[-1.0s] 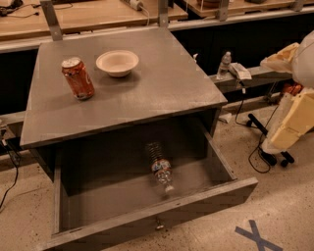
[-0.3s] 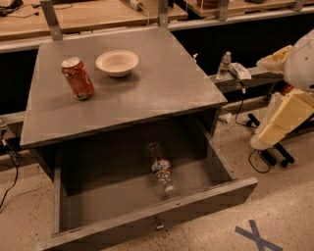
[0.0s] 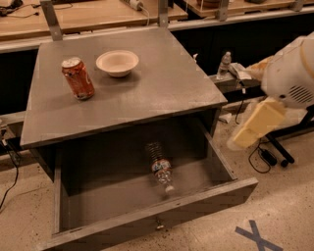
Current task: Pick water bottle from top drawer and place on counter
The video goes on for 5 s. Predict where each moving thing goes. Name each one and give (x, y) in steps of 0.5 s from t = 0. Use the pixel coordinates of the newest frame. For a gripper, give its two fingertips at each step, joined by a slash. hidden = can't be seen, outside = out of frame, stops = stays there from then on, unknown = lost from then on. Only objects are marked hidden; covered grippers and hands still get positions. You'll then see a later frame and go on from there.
clear plastic water bottle: (160, 166) (160, 166) (160, 166) (160, 166) (160, 166) (161, 163) (161, 155) (161, 146) (171, 136) (206, 131) (240, 126)
robot gripper with yellow fingers: (231, 146)/(246, 70) (197, 164)/(220, 99) (184, 181)/(204, 127) (167, 183)/(188, 136) (153, 179)/(177, 141) (147, 175)/(170, 145) (151, 168)/(168, 146) (155, 162)/(166, 146) (169, 146)/(178, 133) (207, 143)/(216, 127) (245, 140)/(253, 121)

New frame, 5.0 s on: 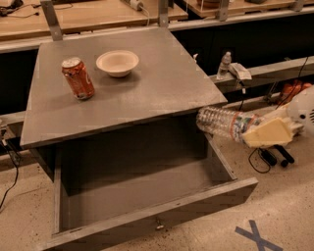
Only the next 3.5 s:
clear plastic water bottle: (240, 126) (216, 103) (190, 91) (176, 86) stops
robot gripper with yellow fingers: (245, 140)/(253, 121) (223, 116)/(229, 98) (196, 103)/(202, 87) (180, 99)/(187, 83) (178, 100)/(185, 84) (173, 107)/(194, 77) (172, 109)/(197, 75) (172, 109)/(197, 75)

